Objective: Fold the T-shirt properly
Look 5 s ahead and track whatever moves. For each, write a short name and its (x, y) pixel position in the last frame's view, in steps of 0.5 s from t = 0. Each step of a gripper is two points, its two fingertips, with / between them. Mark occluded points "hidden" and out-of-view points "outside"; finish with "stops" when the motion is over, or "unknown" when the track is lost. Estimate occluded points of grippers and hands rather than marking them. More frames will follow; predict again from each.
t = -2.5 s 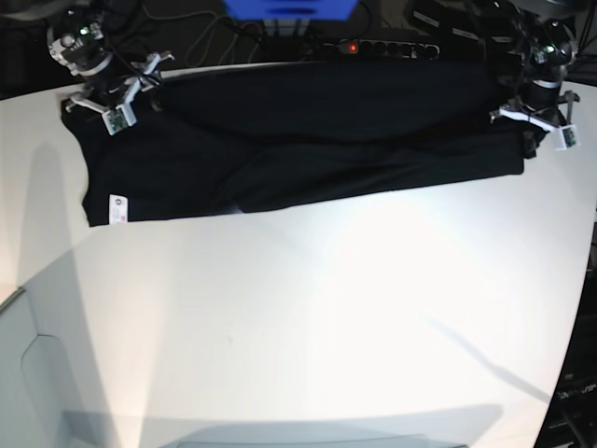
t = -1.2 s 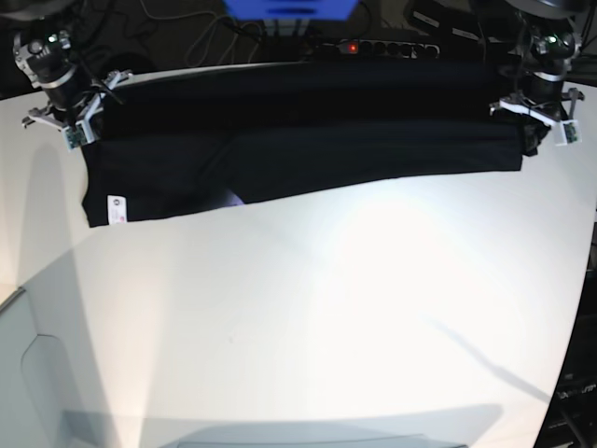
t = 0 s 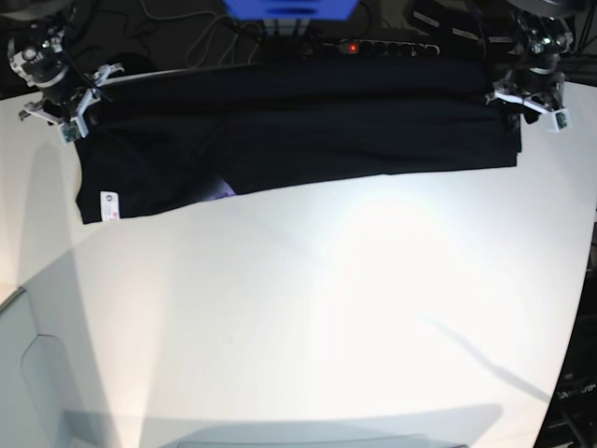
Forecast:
black T-shirt: (280, 130) (280, 130) (280, 130) (281, 132) (288, 138) (295, 145) (297, 152) (278, 158) (247, 160) (234, 161) (227, 161)
robot's left gripper: (526, 122)/(509, 127) (542, 127)/(524, 132) (544, 121)/(512, 132) (508, 121)/(485, 128) (497, 134)/(493, 135) (501, 138)/(497, 139) (514, 184)/(510, 185) (454, 182)/(449, 183) (363, 191)/(358, 190) (301, 177)/(296, 175) (264, 177)/(259, 174)
robot's right gripper: (99, 120)/(86, 126) (83, 149)/(61, 154) (135, 146)/(114, 153) (133, 148)/(112, 155) (132, 149)/(112, 156) (134, 154)/(114, 160) (133, 158)/(114, 164) (133, 163)/(113, 169) stops

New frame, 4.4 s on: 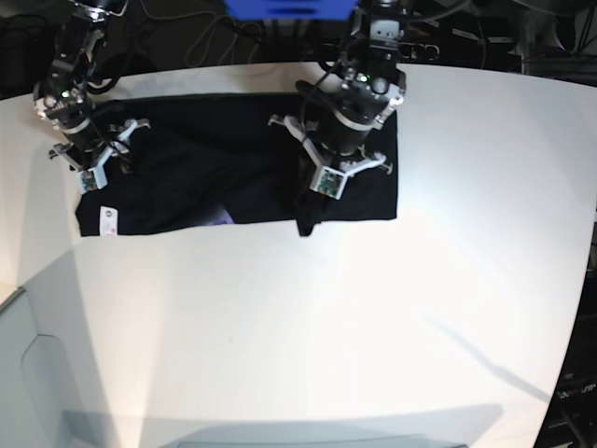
robot's left gripper: (307, 181)/(302, 179) (271, 182)/(267, 179) (272, 186)/(245, 170) (277, 204)/(247, 186) (268, 199)/(228, 180) (267, 207)/(229, 185) (248, 186)/(209, 173) (280, 191)/(237, 185) (237, 193)/(194, 177) (214, 194)/(185, 180) (201, 188)/(201, 188)
robot's right gripper: (132, 168)/(112, 174) (132, 168)/(112, 174) (132, 168)/(112, 174) (132, 168)/(113, 174) (138, 168)/(119, 174) (139, 167)/(119, 174) (139, 167)/(120, 174) (140, 167)/(120, 174) (145, 167)/(126, 175) stops

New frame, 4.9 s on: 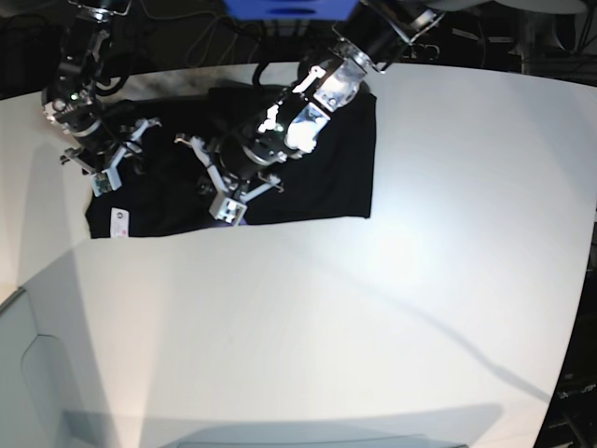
black T-shirt: (231, 160) (231, 160) (231, 160) (238, 161) (242, 162) (243, 163) (243, 163) (243, 163) (241, 165) (240, 168) (240, 173)
robot's left gripper: (201, 188)/(201, 188) (214, 211)/(214, 211) (198, 198)/(170, 180) (222, 197)/(191, 184) (214, 194)/(202, 189) (213, 193)/(213, 193) (224, 223)/(223, 223) (255, 209)/(224, 205) (240, 203)/(232, 201) (240, 217)/(237, 217) (254, 241)/(252, 241)
robot's right gripper: (145, 168)/(126, 176) (145, 168)/(126, 176) (145, 169)/(126, 176) (151, 171)/(132, 180) (154, 178)/(135, 187) stops

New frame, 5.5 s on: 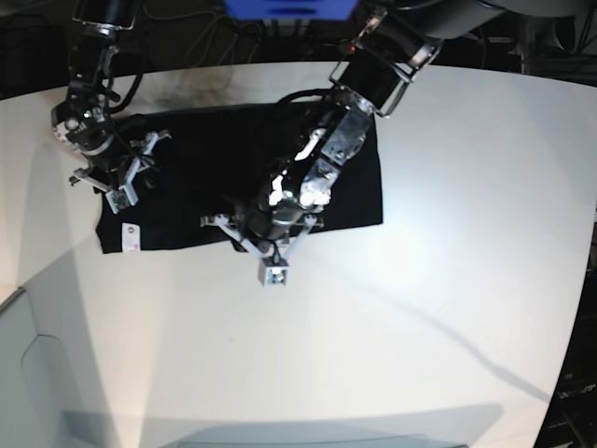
black T-shirt: (240, 175) (239, 175) (237, 175) (237, 175) (237, 175) (235, 176) (222, 176) (250, 175) (280, 175) (290, 172) (296, 171)
robot's left gripper: (250, 248)/(248, 248) (239, 237)/(219, 233) (262, 269)/(234, 267) (428, 204)/(408, 217) (444, 185)/(425, 199) (444, 178)/(426, 192) (432, 166)/(414, 180) (387, 184)/(372, 192) (375, 188)/(360, 195) (386, 178)/(371, 185) (430, 159)/(416, 169)
robot's right gripper: (154, 182)/(134, 191) (154, 182)/(134, 191) (134, 208)/(113, 216) (120, 198)/(101, 203) (128, 196)/(108, 200) (122, 195)/(118, 196) (114, 216)/(110, 218) (200, 208)/(195, 211) (298, 206)/(294, 210) (333, 186)/(330, 190) (343, 170)/(340, 174)

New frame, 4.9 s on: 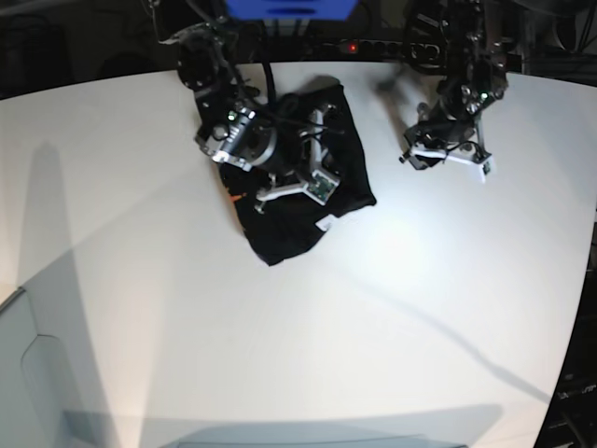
black T-shirt: (294, 172) (306, 168) stops
robot's left gripper: (430, 159)/(416, 168) (434, 156)/(420, 165) (464, 162)/(450, 172) (460, 163)/(447, 174) (500, 167)/(491, 180) (525, 155)/(517, 169) (523, 142)/(515, 156) (523, 142)/(514, 156) (504, 137)/(493, 155) (454, 145)/(441, 161) (442, 147)/(428, 163)
robot's right gripper: (337, 177)/(334, 181) (356, 157)/(342, 180) (352, 172)/(334, 201) (309, 149)/(290, 174) (343, 98)/(331, 125) (344, 160)/(329, 189) (377, 176)/(363, 201) (400, 176)/(386, 204) (314, 191)/(295, 215) (263, 212)/(240, 233) (263, 201)/(241, 221)

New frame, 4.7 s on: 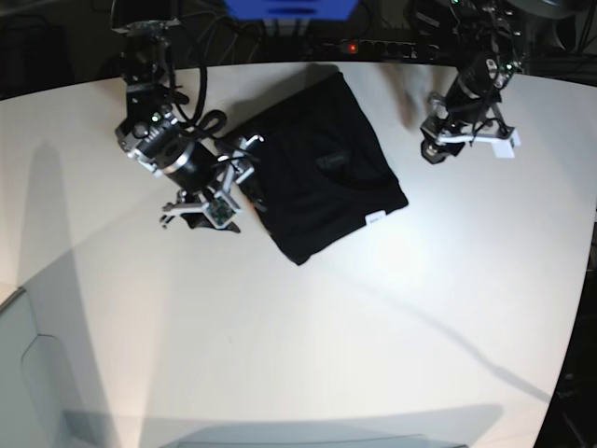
black T-shirt: (309, 168) (309, 168) (309, 168) (309, 168) (309, 168) (309, 168) (299, 175) (289, 183) (268, 199) (240, 198) (225, 183)
robot's left gripper: (446, 145)/(432, 161) (442, 146)/(427, 161) (431, 142)/(417, 157) (424, 142)/(408, 156) (413, 136)/(397, 153) (378, 153)/(360, 170) (375, 144)/(358, 162) (347, 177)/(346, 178) (324, 231)/(323, 230) (246, 237)/(245, 237) (209, 217)/(209, 216)
robot's right gripper: (263, 207)/(240, 228) (263, 202)/(240, 222) (263, 202)/(240, 222) (262, 203)/(239, 223) (229, 222)/(204, 239) (228, 218)/(203, 235) (225, 219)/(200, 236) (214, 217)/(189, 234) (159, 226)/(133, 237) (116, 221)/(89, 227) (94, 210)/(68, 212)

